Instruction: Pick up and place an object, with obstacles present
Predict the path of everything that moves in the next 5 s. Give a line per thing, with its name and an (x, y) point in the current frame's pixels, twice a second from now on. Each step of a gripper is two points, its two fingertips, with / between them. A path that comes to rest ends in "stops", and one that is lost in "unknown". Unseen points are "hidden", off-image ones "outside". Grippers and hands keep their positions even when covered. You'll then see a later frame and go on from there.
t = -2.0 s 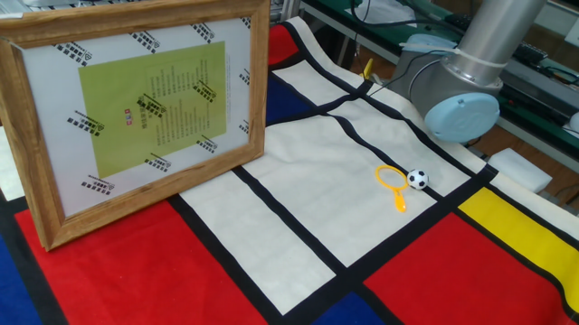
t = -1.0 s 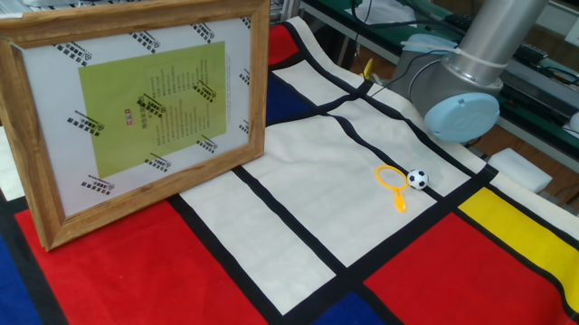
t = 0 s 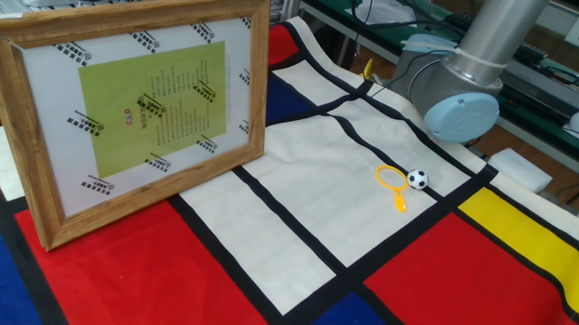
gripper: (217, 28)/(213, 29) (216, 29)/(212, 29) (216, 29)/(212, 29) (217, 24)/(213, 24) (220, 8)/(216, 8) outside outside outside outside stops

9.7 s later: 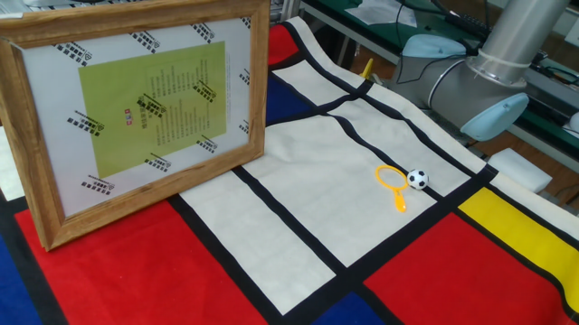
wooden cube block: hidden hidden hidden (285, 0) (291, 0) (304, 0) (308, 0) (314, 0) (325, 1) (343, 1) (356, 1)

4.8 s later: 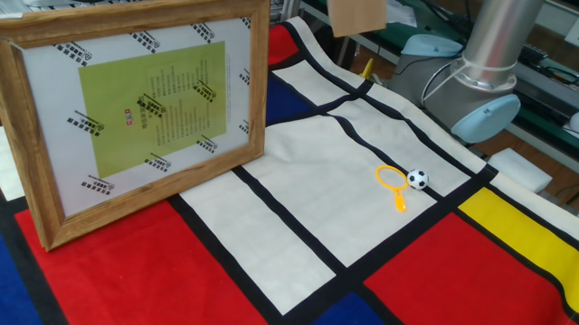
wooden cube block: (357, 1) (354, 1) (351, 0) (346, 0) (339, 0) (346, 10) (356, 21) (359, 38) (354, 68) (349, 101) (349, 107)
gripper: outside outside outside outside outside outside outside (364, 19)/(357, 20) (358, 54)/(351, 55) (354, 84)/(348, 85) (355, 94)/(349, 94)

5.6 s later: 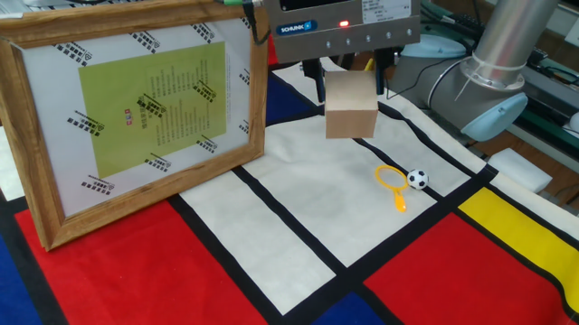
wooden cube block: (351, 105) (342, 114) (339, 140) (335, 172) (323, 201) (316, 215) (318, 217) (308, 234) (295, 250) (286, 262) (285, 270)
gripper: (356, 88)/(350, 89) (347, 97)/(341, 97) (344, 108)/(338, 108) (342, 147)/(335, 147) (329, 183)/(323, 183) (322, 206)/(316, 205) (323, 202)/(317, 201) (316, 220)/(309, 219) (296, 235)/(290, 234) (290, 253)/(284, 251) (317, 261)/(263, 247)

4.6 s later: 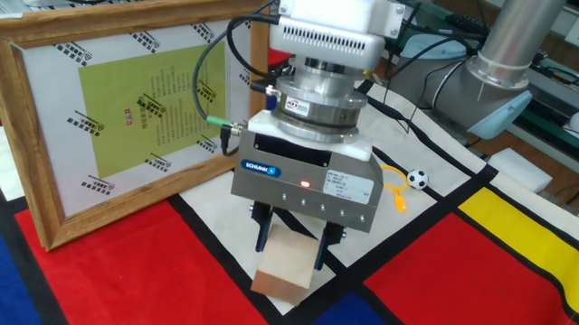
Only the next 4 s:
gripper: (289, 254)/(283, 252) (319, 262)/(262, 247) (337, 247)/(248, 223) (314, 219)/(253, 200) (288, 187)/(224, 161) (253, 150)/(247, 147) (276, 147)/(271, 144) (277, 132)/(272, 129) (269, 130)/(264, 127)

